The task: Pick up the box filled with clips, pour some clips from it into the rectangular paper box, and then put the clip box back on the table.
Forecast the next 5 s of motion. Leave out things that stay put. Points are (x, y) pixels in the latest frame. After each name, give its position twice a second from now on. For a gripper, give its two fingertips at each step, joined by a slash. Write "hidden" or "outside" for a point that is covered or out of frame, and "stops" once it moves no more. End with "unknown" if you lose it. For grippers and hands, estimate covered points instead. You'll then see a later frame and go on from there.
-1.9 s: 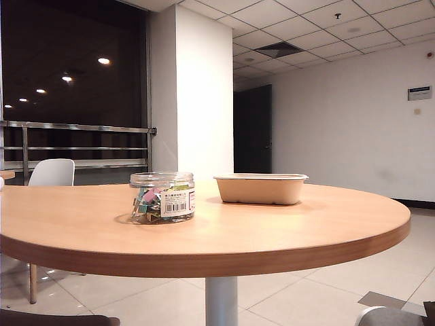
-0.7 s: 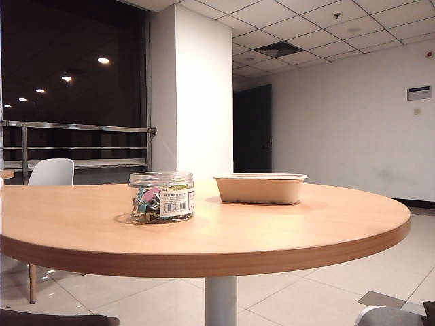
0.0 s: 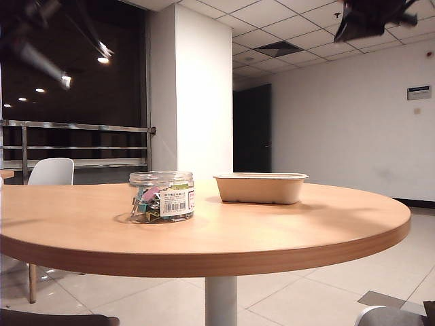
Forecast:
clear plastic clip jar: (162, 198) (162, 198) (162, 198) (162, 198) (160, 198) (158, 198) (156, 189) (156, 189) (156, 186) (163, 146) (162, 129)
colorful binder clips: (160, 204) (160, 204) (160, 204) (160, 204) (159, 204) (157, 204) (156, 196) (156, 195) (156, 192) (163, 152) (162, 135)
robot's left gripper: (73, 81)/(105, 53) (105, 158)/(150, 132) (105, 199)/(154, 183) (111, 203)/(157, 186) (120, 194)/(146, 184) (121, 196)/(146, 187) (125, 200)/(140, 194) (129, 198)/(136, 196) (129, 196)/(135, 194) (137, 155)/(143, 153) (137, 134)/(142, 132)
robot's right gripper: (335, 40)/(336, 40) (327, 62)/(328, 62) (327, 62)/(328, 62) (327, 62)/(328, 63) (326, 64)/(328, 64) (325, 64)/(326, 64) (325, 64)/(326, 64) (325, 64)/(326, 64) (325, 64)/(326, 64) (319, 96)/(325, 99) (296, 146)/(313, 154)

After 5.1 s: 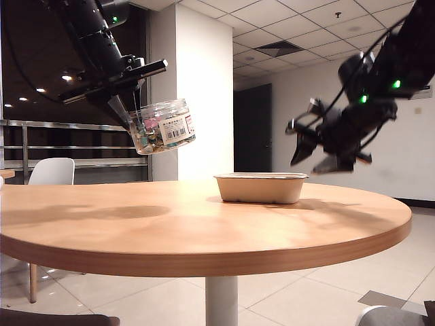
clear plastic clip jar: (162, 126) (162, 126) (160, 125) (157, 122) (159, 115) (164, 110) (169, 109) (183, 113) (200, 129) (212, 141) (213, 151)
rectangular brown paper box: (260, 188) (262, 180) (248, 173) (232, 156) (227, 152) (234, 174) (231, 192) (228, 200) stops
colorful binder clips: (162, 132) (162, 132) (160, 131) (157, 127) (159, 121) (164, 116) (169, 115) (183, 120) (199, 134) (210, 144) (211, 152)
robot's left gripper: (136, 134)/(142, 132) (137, 134)/(142, 132) (137, 134)/(142, 132) (135, 130)/(140, 128) (138, 119)/(143, 118) (138, 118)/(144, 116) (139, 118)/(144, 116) (162, 112)/(167, 112) (172, 126)/(177, 127) (199, 114)/(203, 117) (195, 133)/(198, 136)
robot's right gripper: (293, 160)/(312, 169) (288, 187)/(301, 193) (290, 173)/(291, 174) (279, 145)/(281, 146) (268, 162)/(270, 163) (280, 176)/(282, 177) (271, 189)/(294, 196) (265, 124)/(292, 138) (274, 85)/(299, 100) (273, 71)/(298, 85) (303, 76)/(327, 90)

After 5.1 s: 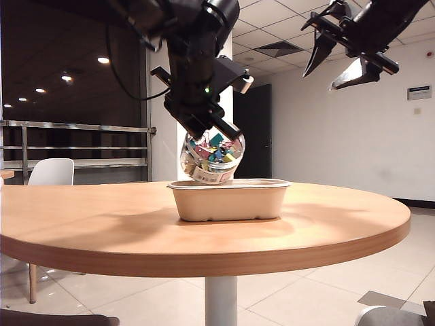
clear plastic clip jar: (213, 153) (222, 143) (229, 110) (238, 120) (240, 133) (232, 139) (234, 141) (235, 139) (231, 126) (225, 117) (230, 115)
colorful binder clips: (211, 153) (220, 144) (229, 113) (238, 124) (241, 137) (235, 144) (237, 145) (238, 143) (233, 131) (227, 123) (233, 123)
robot's left gripper: (195, 132)/(199, 136) (207, 117)/(210, 121) (206, 105)/(210, 109) (220, 91)/(224, 95) (224, 111)/(228, 116) (218, 115)/(222, 119) (219, 114)/(222, 119) (223, 109)/(226, 114) (222, 97)/(225, 102) (212, 90)/(215, 95) (215, 90)/(219, 95)
robot's right gripper: (305, 76)/(329, 90) (308, 76)/(330, 89) (305, 74)/(326, 88) (304, 76)/(326, 91) (305, 81)/(327, 95) (306, 82)/(328, 96) (305, 82)/(327, 96) (305, 83)/(327, 95) (288, 78)/(308, 91) (271, 86)/(290, 104) (261, 120)/(286, 139)

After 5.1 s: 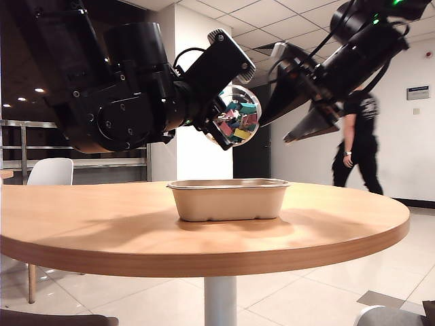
clear plastic clip jar: (231, 115) (233, 117) (231, 118) (237, 118) (237, 118) (233, 120) (233, 128) (236, 129) (240, 129) stops
colorful binder clips: (234, 123) (236, 125) (235, 127) (239, 128) (240, 129) (237, 130) (236, 138) (239, 140) (243, 140) stops
robot's left gripper: (215, 90)/(219, 95) (219, 91)/(222, 96) (218, 92)/(222, 97) (220, 93)/(224, 97) (220, 95)/(224, 99) (218, 95)/(222, 99) (211, 111)/(214, 115) (226, 102)/(229, 106) stops
robot's right gripper: (260, 122)/(285, 140) (256, 124)/(282, 138) (255, 130)/(283, 140) (262, 133)/(287, 139) (263, 133)/(288, 136) (256, 123)/(279, 127) (259, 93)/(282, 100) (264, 99)/(289, 103) (256, 96)/(278, 104) (251, 83)/(275, 89) (273, 91)/(277, 91)

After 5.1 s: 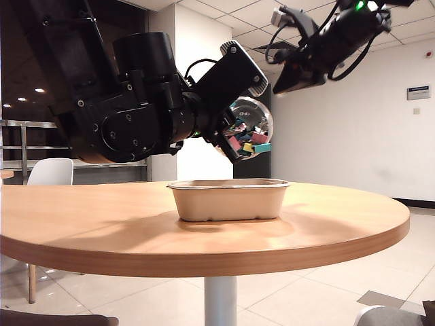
clear plastic clip jar: (243, 128) (244, 128) (243, 128) (243, 127) (243, 126) (244, 127) (244, 127) (243, 129) (244, 126) (237, 126) (228, 127)
colorful binder clips: (246, 139) (246, 139) (245, 139) (245, 138) (245, 137) (245, 137) (246, 139) (242, 143) (239, 165) (233, 191) (231, 201)
robot's left gripper: (227, 101)/(230, 106) (228, 102)/(232, 106) (228, 101)/(231, 106) (228, 104)/(231, 109) (228, 101)/(231, 105) (227, 102)/(231, 106) (228, 102)/(231, 106) (226, 102)/(230, 107) (226, 101)/(229, 106) (215, 103)/(219, 107) (207, 111)/(211, 115)
robot's right gripper: (274, 93)/(275, 93) (263, 121)/(264, 121) (262, 117)/(263, 117) (258, 112)/(259, 113) (282, 125)/(283, 125) (261, 121)/(262, 121) (273, 128)/(274, 128) (263, 125)/(263, 125) (276, 131)/(277, 131) (278, 126)/(279, 126) (275, 119)/(276, 119)

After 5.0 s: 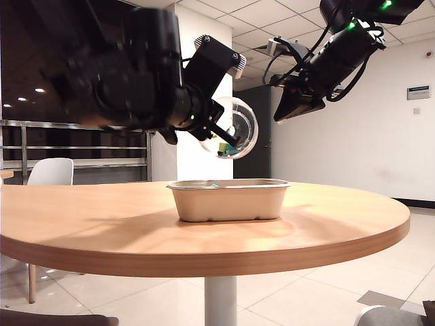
clear plastic clip jar: (228, 128) (227, 103) (204, 95) (153, 109) (122, 148) (126, 185) (126, 194) stops
robot's left gripper: (207, 111)/(211, 114) (205, 90)/(209, 92) (185, 83)/(190, 84) (120, 111)/(125, 111) (96, 180)/(107, 181) (90, 175)/(117, 176) (105, 35)/(108, 35) (17, 13)/(20, 12) (38, 63)/(40, 62) outside outside
robot's right gripper: (275, 119)/(276, 119) (276, 102)/(277, 102) (281, 77)/(282, 77) (290, 45)/(292, 45) (295, 45)/(296, 45) (294, 45)/(296, 46) outside (427, 32)/(430, 33) (434, 58)/outside stops

